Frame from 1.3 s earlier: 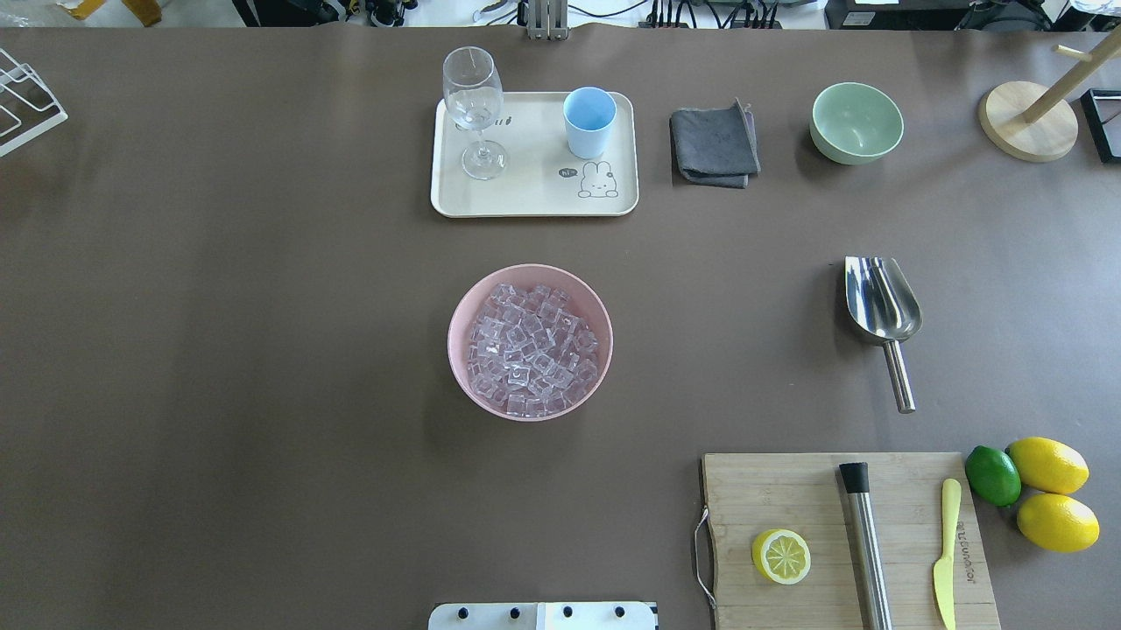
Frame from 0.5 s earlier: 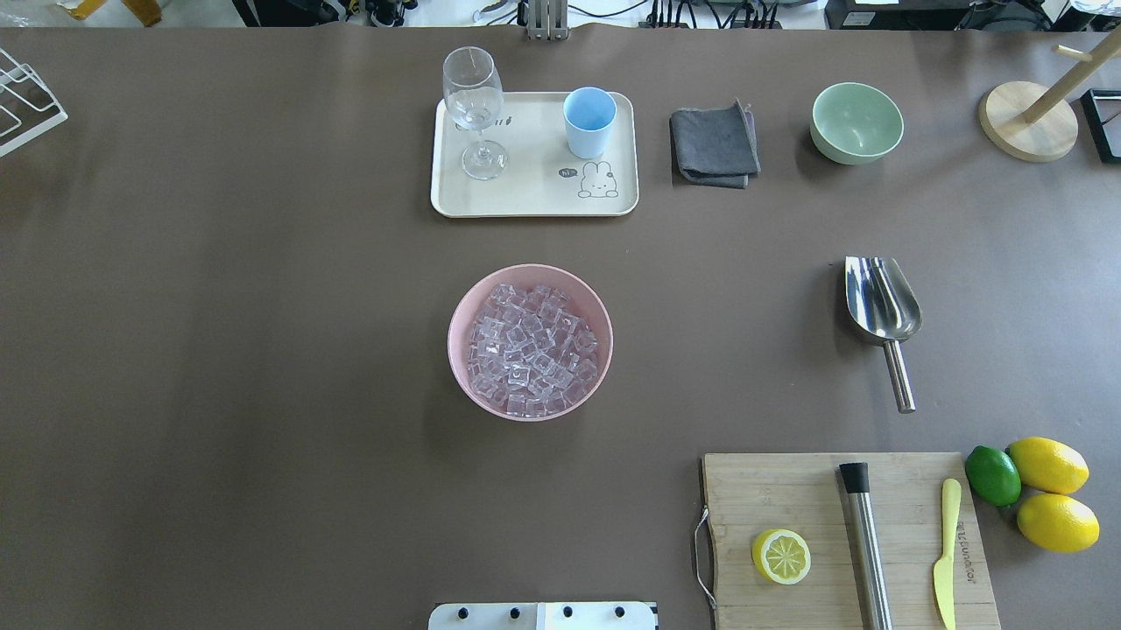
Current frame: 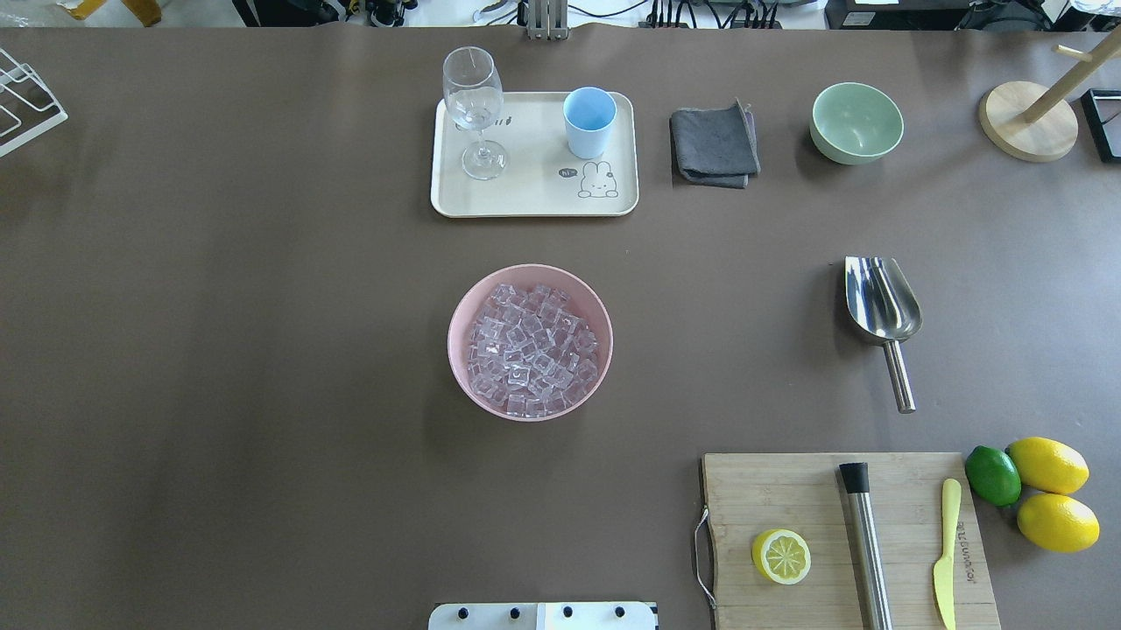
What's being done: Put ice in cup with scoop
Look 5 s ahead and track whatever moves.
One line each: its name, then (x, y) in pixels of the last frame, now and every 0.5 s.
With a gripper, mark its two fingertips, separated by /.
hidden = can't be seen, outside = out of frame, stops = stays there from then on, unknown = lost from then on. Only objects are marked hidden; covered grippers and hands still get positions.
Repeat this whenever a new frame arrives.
metal ice scoop: (883, 311) (883, 311) (883, 311) (883, 311) (883, 311) (883, 311) (883, 311) (885, 304) (913, 263) (897, 253) (878, 246)
robot's left gripper: outside outside outside/(13, 301) (68, 292)/(101, 325) (177, 306)/(198, 347) (247, 331)/(257, 380) (271, 326)/(281, 375) (295, 317)/(303, 368) (317, 304)/(324, 358) (334, 300)/(339, 356) (397, 326)/(400, 388)
robot's right gripper: outside outside (1010, 271)/(1079, 279) (932, 312)/(1001, 319) (870, 376)/(938, 377) (861, 397)/(928, 395) (870, 400)/(914, 398) (885, 392)/(901, 391) (907, 359)/(925, 359) (916, 328)/(933, 324) (922, 317)/(933, 305)

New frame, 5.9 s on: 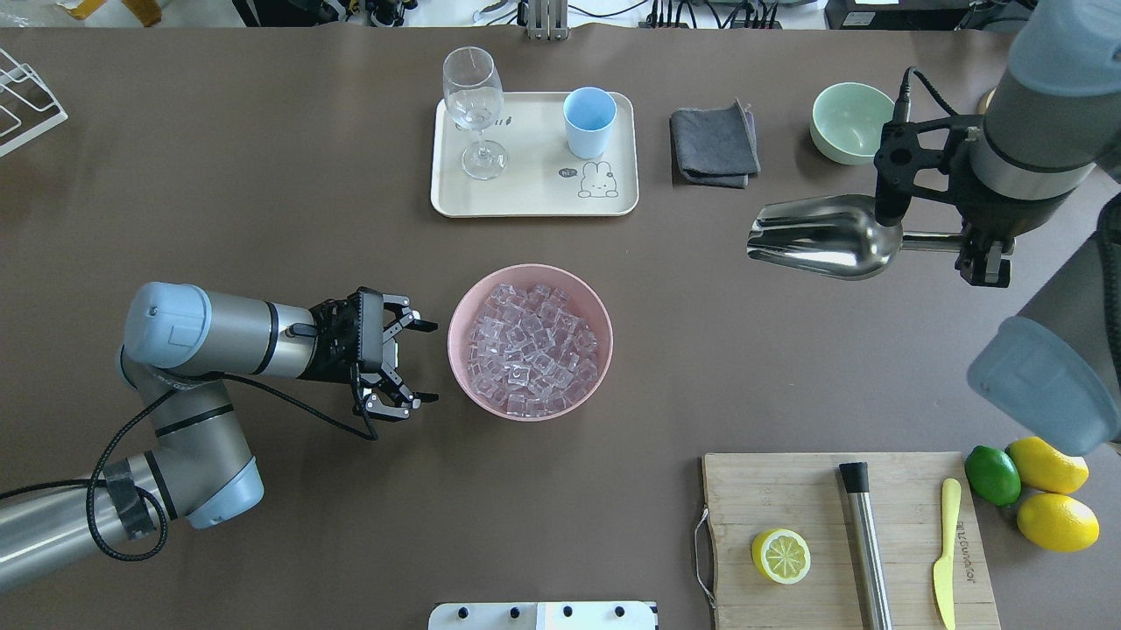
metal ice scoop: (846, 238) (796, 246) (733, 258) hidden hidden hidden hidden (634, 332) (623, 331) (612, 329) (600, 324)
robot's left gripper: (436, 335)/(435, 400) (446, 321)/(449, 382) (465, 323)/(468, 384) (476, 334)/(476, 394) (476, 334)/(477, 395) (481, 332)/(482, 393) stops
robot's right gripper: (963, 269)/(964, 250) (920, 255)/(917, 237) (853, 246)/(850, 229) (809, 270)/(805, 252) (773, 285)/(769, 268) (752, 301)/(749, 283) (743, 313)/(741, 296) (741, 323)/(739, 306) (731, 329)/(730, 311) (716, 328)/(715, 310) (699, 326)/(700, 309)

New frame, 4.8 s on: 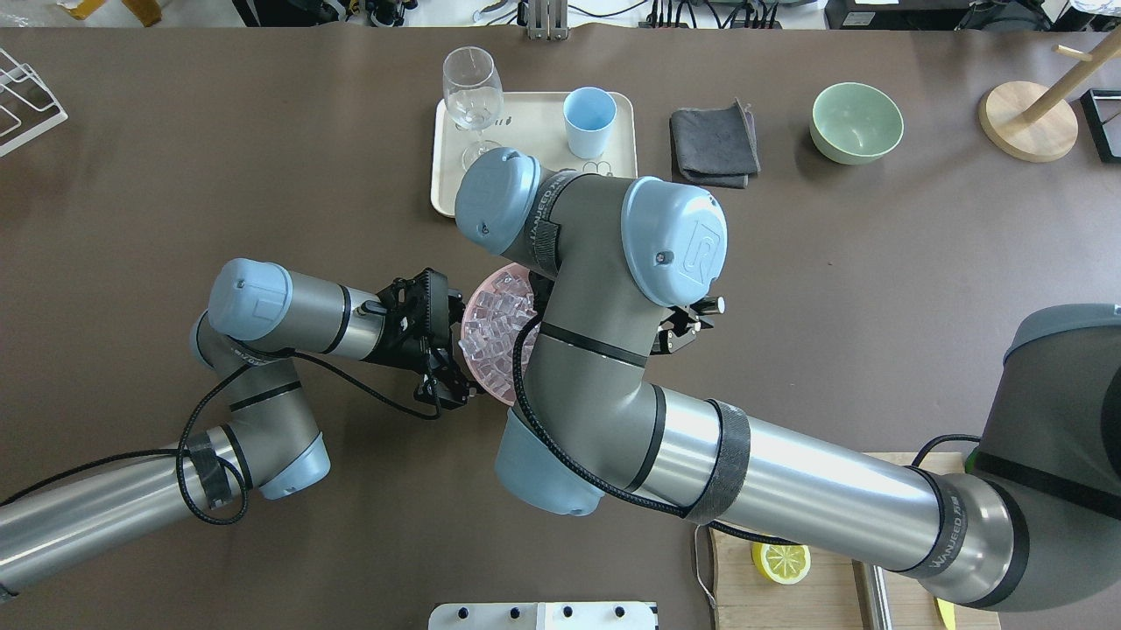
metal ice scoop: (604, 327) (592, 318) (582, 309) (582, 302) (579, 297) (570, 293) (574, 263) (579, 230) (606, 207) (642, 187) (664, 164)
robot's left gripper: (487, 329)/(488, 390) (486, 330)/(488, 391) (486, 330)/(488, 391) (486, 331)/(488, 391) (485, 332)/(487, 392) (484, 332)/(486, 392) (481, 334)/(482, 393) (462, 332)/(463, 391) (438, 330)/(442, 389) (406, 310)/(418, 368) (345, 287)/(369, 341)
robot's right gripper: (705, 326)/(706, 309) (690, 325)/(693, 308) (681, 324)/(684, 308) (680, 326)/(684, 310) (678, 328)/(683, 312) (670, 334)/(676, 317) (668, 336)/(674, 319) (665, 310)/(674, 294) (697, 290)/(707, 276) (725, 267)/(736, 255) (732, 251)/(744, 240)

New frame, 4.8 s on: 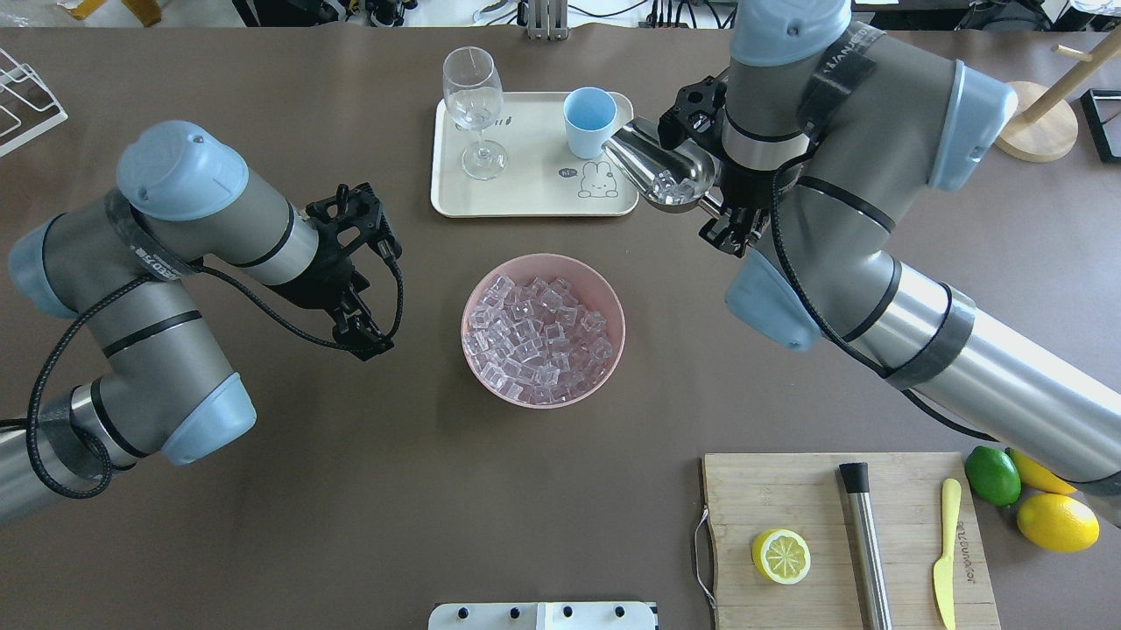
metal ice scoop: (666, 173) (662, 145) (659, 121) (650, 119) (643, 124) (637, 120) (632, 116) (672, 101) (763, 109) (863, 157) (922, 212)
robot's left gripper: (369, 293)/(389, 349) (286, 259)/(318, 309) (196, 253)/(236, 300) (12, 253)/(67, 286) outside outside outside outside outside outside outside
robot's right gripper: (734, 255)/(746, 243) (724, 217)/(736, 207) (705, 177)/(718, 168) (702, 184)/(715, 175) (705, 190)/(719, 181) (700, 181)/(715, 172) (696, 172)/(711, 162) (729, 160)/(744, 150) (821, 173)/(837, 165) (917, 249)/(935, 242) (962, 307)/(981, 303)

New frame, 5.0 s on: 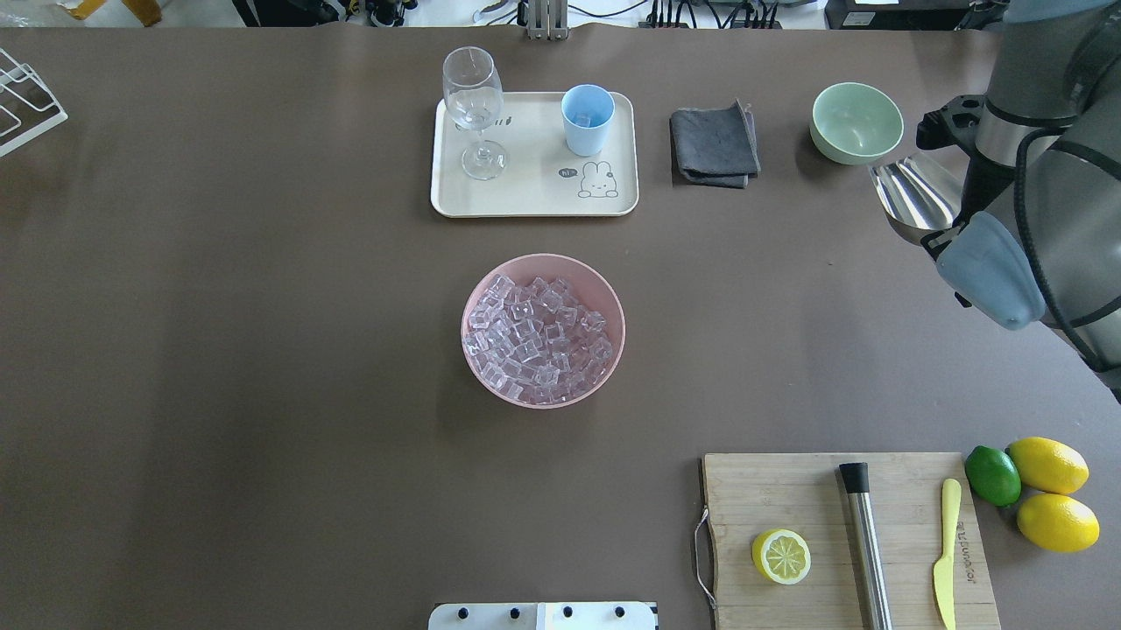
metal ice scoop: (923, 210) (910, 240) (877, 266) (861, 283) (861, 295) stops
robot's right gripper: (962, 305)/(981, 300) (942, 332)/(960, 331) (884, 356)/(901, 355) (868, 371)/(885, 370) (858, 376)/(890, 376) (844, 358)/(914, 356) (935, 236)/(1010, 242) outside outside outside outside

